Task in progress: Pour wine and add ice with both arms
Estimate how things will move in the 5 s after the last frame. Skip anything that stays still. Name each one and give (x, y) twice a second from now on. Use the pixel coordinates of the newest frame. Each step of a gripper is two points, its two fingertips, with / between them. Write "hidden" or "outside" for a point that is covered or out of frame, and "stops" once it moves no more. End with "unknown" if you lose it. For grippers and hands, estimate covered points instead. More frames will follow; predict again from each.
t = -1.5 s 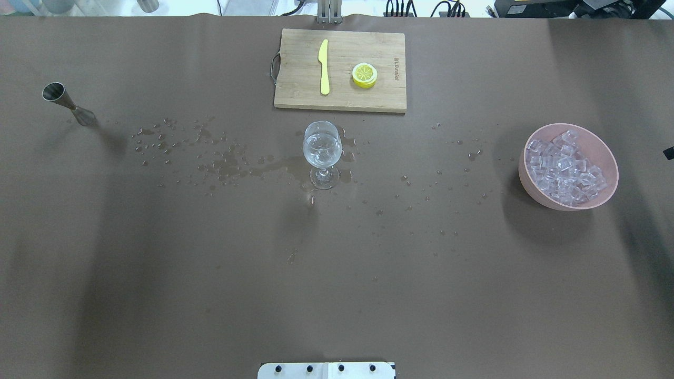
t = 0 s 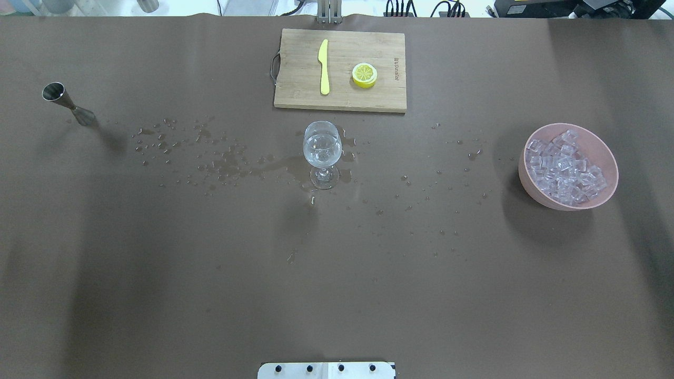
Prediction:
robot's left gripper: outside outside outside outside outside outside outside/(3, 100) outside/(26, 109) (15, 98)/(49, 110) (34, 107)/(69, 114) (44, 106)/(80, 110)

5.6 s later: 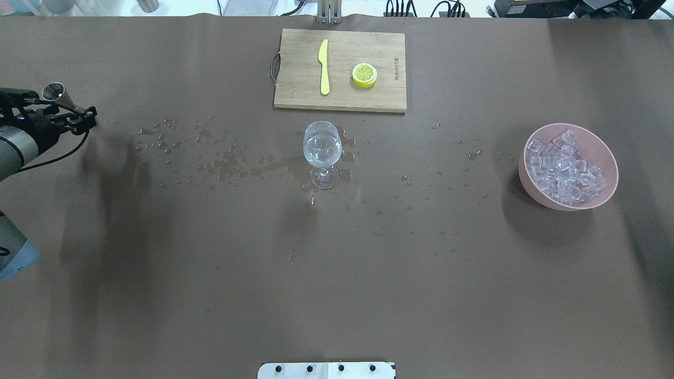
steel jigger: (68, 104) (68, 104) (68, 104) (68, 104) (71, 99) (79, 89) (116, 86) (167, 87) (219, 88) (244, 93) (265, 98)
robot's left gripper: (61, 107)/(96, 110) (56, 103)/(92, 105) (54, 97)/(90, 97) (55, 97)/(90, 97) (68, 95)/(85, 95) (79, 87)/(90, 88) (104, 60)/(115, 61) (159, 56)/(170, 57) (224, 76)/(236, 81) (263, 90)/(275, 98) (278, 85)/(289, 95)

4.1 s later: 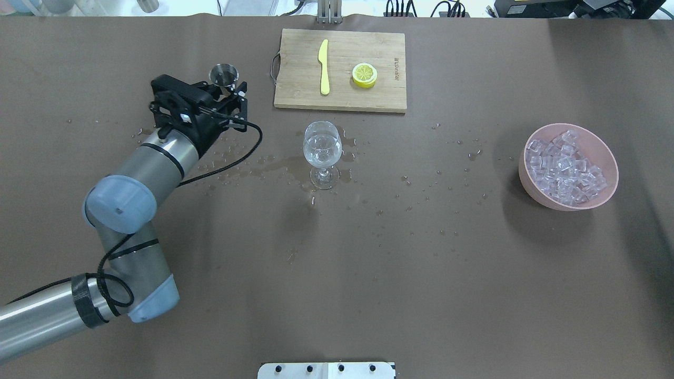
steel jigger: (226, 88) (247, 94) (268, 99) (289, 104) (289, 110) (287, 116) (286, 119) (285, 116) (286, 114) (269, 110) (222, 97)
robot's left gripper: (233, 79)/(246, 84) (266, 90)/(277, 99) (280, 85)/(290, 95) (286, 86)/(295, 97) (293, 100)/(299, 112) (293, 104)/(298, 116) (291, 103)/(294, 115) (291, 100)/(292, 112) (291, 100)/(291, 113) (284, 90)/(288, 103) (221, 80)/(232, 91)
robot's right gripper: outside outside outside outside outside (673, 128)/outside (673, 127)/outside (668, 125)/outside (666, 124)/outside (658, 116)/outside (644, 112)/(671, 95)

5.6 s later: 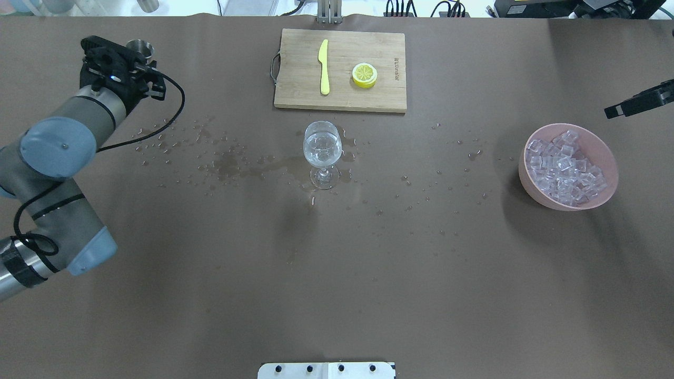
steel jigger: (141, 62) (109, 68) (77, 74) (71, 80) (74, 87) (78, 96) stops
robot's left gripper: (140, 59)/(154, 64) (110, 69)/(121, 71) (82, 69)/(93, 69) (71, 72)/(82, 72) (77, 80)/(88, 81) (79, 87)/(97, 87) (66, 100)/(100, 102) (42, 132)/(76, 135) (23, 161)/(53, 162) outside/(28, 155) outside/(24, 153)
robot's right gripper: (606, 115)/(633, 103) (565, 129)/(597, 120) (548, 143)/(583, 133) (548, 144)/(584, 134) (549, 141)/(584, 131) (549, 141)/(584, 130) (548, 140)/(584, 130) (548, 142)/(584, 132) (550, 160)/(585, 150) (556, 174)/(583, 165) (565, 174)/(577, 169)

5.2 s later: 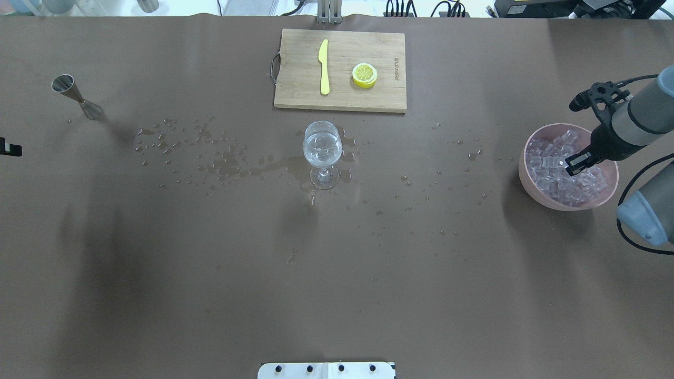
clear ice cube: (566, 156) (566, 156) (566, 156) (566, 156) (566, 156) (566, 156) (565, 155) (564, 152) (543, 136) (461, 140) (391, 144)
robot's left gripper: outside/(22, 152) outside/(17, 149) outside/(17, 148) outside/(16, 147) outside/(16, 146) outside/(16, 146) outside/(16, 146) outside/(16, 146) outside/(13, 149) outside/(11, 156) outside
robot's right gripper: (566, 173)/(574, 170) (563, 151)/(563, 151) (570, 149)/(572, 148) (559, 156)/(590, 149) (549, 154)/(589, 157) (546, 153)/(579, 157) (551, 155)/(572, 157) (558, 151)/(567, 152) (542, 134)/(552, 135) (456, 137)/(466, 139) (372, 139)/(383, 140)

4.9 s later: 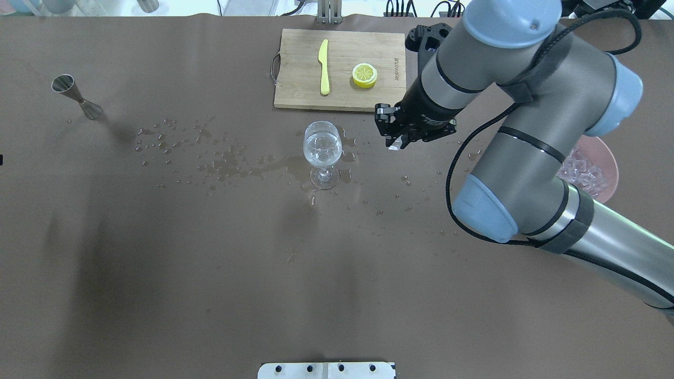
clear ice cube: (395, 144) (371, 146) (348, 147) (324, 148) stops
robot's left gripper: outside/(1, 161) outside outside outside outside outside outside outside outside outside outside
robot's right gripper: (386, 141)/(396, 142) (333, 128)/(344, 130) (318, 121)/(329, 123) (310, 119)/(334, 123) (375, 118)/(420, 122) (546, 117)/(588, 108) outside outside outside outside outside

